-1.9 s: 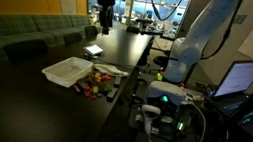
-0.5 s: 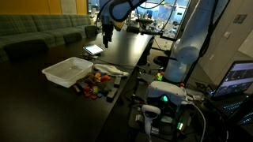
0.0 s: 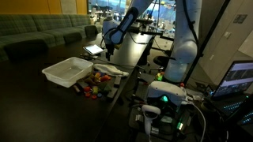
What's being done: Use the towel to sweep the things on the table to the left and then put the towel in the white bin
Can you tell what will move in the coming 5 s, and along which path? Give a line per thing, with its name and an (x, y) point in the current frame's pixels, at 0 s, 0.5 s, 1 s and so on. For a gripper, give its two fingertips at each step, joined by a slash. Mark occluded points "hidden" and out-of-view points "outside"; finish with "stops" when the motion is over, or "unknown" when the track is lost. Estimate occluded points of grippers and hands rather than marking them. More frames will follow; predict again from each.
white towel: (111, 70) (111, 70) (111, 70) (111, 70) (111, 70) (113, 69) (118, 69) (124, 74) (126, 80) (122, 87) (118, 96)
grey rectangular block: (112, 94) (112, 94) (112, 94) (112, 94) (112, 94) (112, 94) (112, 94) (112, 94) (112, 94) (112, 97) (112, 104)
grey rectangular block: (117, 82) (117, 82) (117, 82) (117, 82) (117, 82) (117, 82) (117, 82) (117, 82) (117, 82) (114, 86) (113, 91)
gripper: (112, 54)/(109, 60) (111, 63)/(108, 68) (112, 66)/(108, 71) (112, 69)/(109, 72) (111, 69)/(111, 70) (113, 68)/(112, 69) (120, 64)/(120, 65) (127, 71)/(127, 71) (130, 77)/(129, 78) (122, 83)/(121, 84) (117, 91)/(117, 92)

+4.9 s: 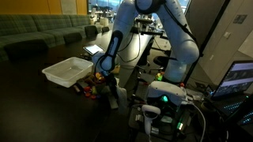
white towel: (119, 95) (116, 99) (105, 99) (100, 92) (98, 84) (104, 73) (111, 63) (112, 68) (111, 72) (109, 74) (104, 77)
brown plush toy: (90, 79) (90, 79) hidden hidden (90, 79) (90, 79) (90, 79) (90, 79) (90, 79) (88, 81) (81, 85)
grey rectangular block: (113, 103) (110, 106) (100, 110) (97, 111) stops
grey rectangular block: (113, 91) hidden hidden hidden hidden hidden (112, 97) stops
dark flat box: (83, 84) (83, 84) (83, 84) (83, 84) (83, 84) (83, 84) (83, 84) (83, 84) (83, 84) (81, 86) (74, 92)
brown cylinder: (77, 89) (77, 89) (77, 89) (77, 89) (77, 89) (77, 89) (77, 89) (77, 89) (77, 89) (76, 89) (67, 94)
red ball: (87, 89) (87, 89) hidden hidden (86, 90) (86, 90) (86, 90) (86, 90) (86, 90) (86, 91) (85, 95)
orange disc: (88, 95) (88, 95) (86, 95) (84, 95) (84, 95) (83, 95) (83, 95) (83, 95) (83, 95) (82, 96) (80, 100)
orange disc: (93, 97) (93, 97) (89, 97) (87, 97) (86, 98) (86, 98) (86, 98) (86, 98) (86, 98) (86, 98) (87, 100)
red plush toy: (103, 79) hidden (105, 79) (105, 79) (106, 80) (105, 80) (105, 80) (105, 80) (105, 80) (105, 81) (105, 84)
gripper: (118, 89)/(117, 90) (115, 94)/(115, 95) (98, 92)/(96, 93) (90, 90)/(88, 91) (92, 72)/(91, 72) (104, 55)/(103, 55) (110, 51)/(109, 51) (111, 59)/(110, 60) (108, 71)/(107, 71) (104, 75)/(103, 75) (96, 80)/(95, 81)

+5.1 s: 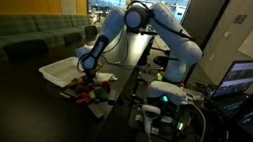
white towel: (102, 78) (94, 84) (85, 90) (77, 91) (77, 80) (88, 71) (106, 62) (118, 61) (121, 69) (120, 79) (117, 86)
brown plush toy: (79, 86) (66, 96) (53, 107) (48, 110) stops
dark flat box: (72, 93) (58, 105) (43, 118) (38, 122) stops
brown cylinder: (65, 96) (48, 108) (31, 121) (24, 127) stops
red ball: (84, 96) (78, 105) (79, 108) stops
orange disc: (79, 101) (70, 111) (64, 120) (62, 123) stops
yellow cylinder: (92, 95) (91, 99) stops
gripper: (94, 82)/(93, 83) (84, 89)/(84, 90) (72, 97)/(71, 98) (62, 94)/(61, 95) (67, 76)/(67, 77) (87, 61)/(86, 61) (107, 52)/(107, 52) (118, 51)/(117, 51) (121, 60)/(121, 61) (120, 76)/(120, 77) (113, 85)/(113, 86)

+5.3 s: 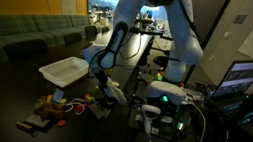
white towel: (113, 91) (107, 96) (96, 102) (83, 102) (69, 98) (66, 88) (81, 74) (99, 69) (107, 72) (113, 76) (113, 84)
brown plush toy: (48, 110) (48, 110) (45, 110) (41, 111) (37, 112) stops
grey rectangular block: (96, 111) (96, 114) (90, 121) (86, 124) stops
grey rectangular block: (109, 101) (103, 107) (92, 113) (85, 115) (83, 116) stops
dark flat box: (38, 122) (38, 122) (33, 123) (28, 124) (23, 126) (20, 126) stops
brown cylinder: (24, 127) (24, 127) (21, 128) (17, 130) (13, 132) (11, 133) stops
red ball: (79, 108) (76, 112) (67, 122) (59, 128) (53, 131) (50, 133) stops
orange disc: (62, 123) (62, 123) (57, 126) (51, 129) (46, 131) (43, 132) stops
orange disc: (88, 105) (87, 107) (76, 115) (69, 119) (67, 120) stops
yellow cylinder: (90, 100) (84, 103) (70, 111) (61, 116) (56, 119) (54, 121) stops
blue disc: (97, 102) hidden hidden hidden hidden (72, 123) stops
green plush toy: (99, 97) hidden hidden hidden hidden (64, 108) stops
gripper: (107, 87)/(106, 88) (97, 94)/(97, 95) (82, 104)/(82, 105) (63, 107)/(62, 108) (49, 99)/(48, 101) (54, 76)/(53, 76) (78, 59)/(78, 60) (101, 53)/(100, 54) (110, 60)/(110, 60) (113, 76)/(112, 77) (108, 86)/(108, 87)

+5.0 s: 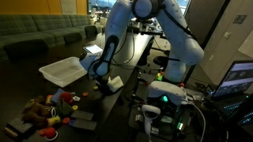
white towel: (113, 84) (102, 88) (87, 95) (72, 98) (61, 92) (54, 82) (54, 71) (56, 60) (61, 51) (65, 51) (68, 71)
gripper: (108, 86)/(108, 87) (94, 90)/(94, 91) (77, 97)/(76, 98) (59, 98)/(58, 99) (46, 87)/(45, 88) (43, 70)/(42, 71) (44, 55)/(42, 56) (48, 44)/(46, 45) (55, 36)/(53, 37) (60, 37)/(59, 37) (65, 40)/(60, 42)

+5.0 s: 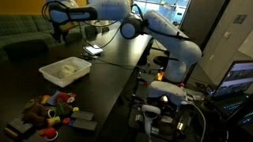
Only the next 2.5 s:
gripper: (65, 40)/(60, 42) (69, 37)/(63, 43) (72, 33)/(67, 39) (74, 34)/(68, 38) (83, 39)/(78, 43) (93, 46)/(88, 50)

